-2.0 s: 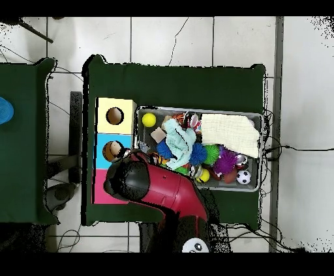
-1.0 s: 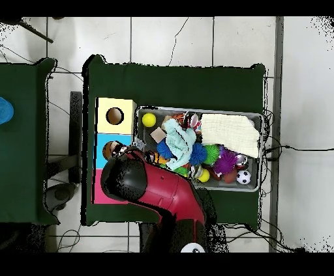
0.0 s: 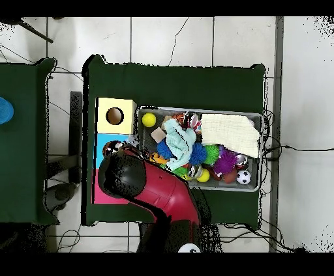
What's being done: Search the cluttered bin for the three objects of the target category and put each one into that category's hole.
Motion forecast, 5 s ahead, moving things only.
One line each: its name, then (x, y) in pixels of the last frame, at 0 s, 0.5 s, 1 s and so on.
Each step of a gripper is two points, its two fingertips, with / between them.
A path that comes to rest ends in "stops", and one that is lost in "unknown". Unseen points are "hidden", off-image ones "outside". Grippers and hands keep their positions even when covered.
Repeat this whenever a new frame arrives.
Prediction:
small clear plastic bottle: (130, 142) (120, 146) (104, 159) (86, 175) (76, 186) (68, 193) (77, 186) (83, 174) (91, 165) (92, 170) (92, 172)
gripper: (132, 146)/(132, 146) (122, 149)/(122, 149) (111, 159)/(111, 159) (103, 168)/(103, 168) (95, 176)/(95, 176) (87, 184)/(87, 184) (96, 177)/(96, 177) (102, 167)/(102, 167) (109, 161)/(109, 161) (107, 169)/(107, 169) (107, 168)/(107, 168)

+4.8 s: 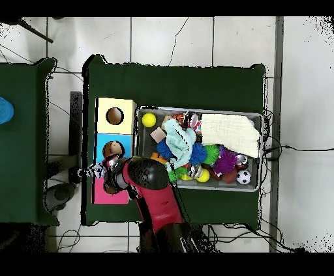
small clear plastic bottle: (93, 171) (91, 173) (89, 174) (89, 176) (95, 177) (99, 176) (98, 175) (94, 175) (93, 175) (96, 171) (98, 166)
gripper: (107, 168)/(107, 168) (106, 172)/(106, 172) (105, 171)/(105, 171) (104, 173)/(104, 173) (109, 173)/(109, 173) (114, 173)/(114, 173) (111, 171)/(111, 171) (109, 170)/(109, 170) (107, 170)/(107, 170) (109, 167)/(109, 167) (111, 161)/(111, 161)

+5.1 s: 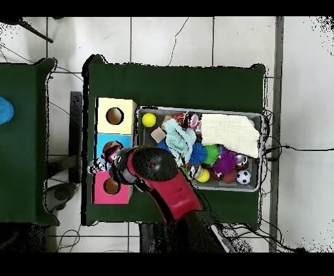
gripper: (111, 159)/(111, 159) (111, 158)/(111, 158) (110, 159)/(110, 159) (110, 159)/(110, 159) (107, 161)/(107, 161) (104, 161)/(104, 161) (109, 156)/(109, 156) (111, 160)/(111, 160) (111, 163)/(111, 163) stops

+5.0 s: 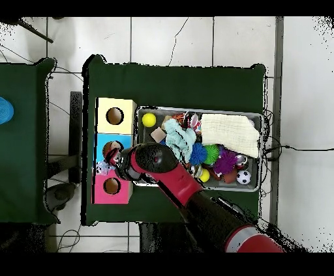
small clear plastic bottle: (103, 168) (103, 168) (103, 167) (104, 163) (107, 157) (108, 154) stops
gripper: (111, 163)/(111, 163) (111, 163)/(111, 163) (111, 161)/(111, 161) (112, 160)/(112, 160) (117, 152)/(117, 152) (120, 146)/(120, 146) (122, 146)/(122, 146) (122, 146)/(122, 146) (122, 146)/(122, 146) (122, 148)/(122, 148) (123, 149)/(123, 149)

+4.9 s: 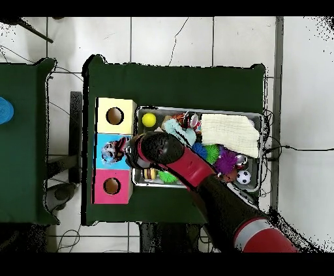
small clear plastic bottle: (109, 153) (113, 152) (115, 150) stops
gripper: (123, 149)/(123, 149) (124, 149)/(124, 149) (125, 149)/(125, 149) (129, 149)/(129, 149) (134, 143)/(134, 143) (149, 128)/(149, 128) (163, 117)/(163, 117) (173, 113)/(185, 111) (181, 111)/(193, 108) (189, 107)/(200, 103) (200, 101)/(211, 97)

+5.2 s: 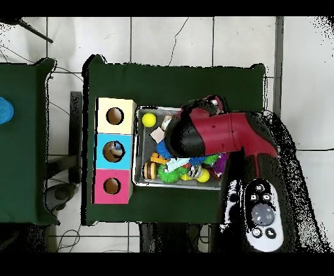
cream cloth: (231, 134) (231, 134) (231, 134) (231, 134) (230, 134) (229, 134) (229, 134) (229, 135) (229, 136) (227, 135) (213, 131)
gripper: (202, 100)/(213, 96) (221, 98)/(233, 94) (227, 105)/(238, 102) (219, 116)/(230, 113) (214, 122)/(224, 120) (206, 126)/(216, 124) (203, 126)/(213, 124) (202, 125)/(211, 123) (203, 126)/(210, 123) (205, 126)/(205, 126) (190, 133)/(190, 133)

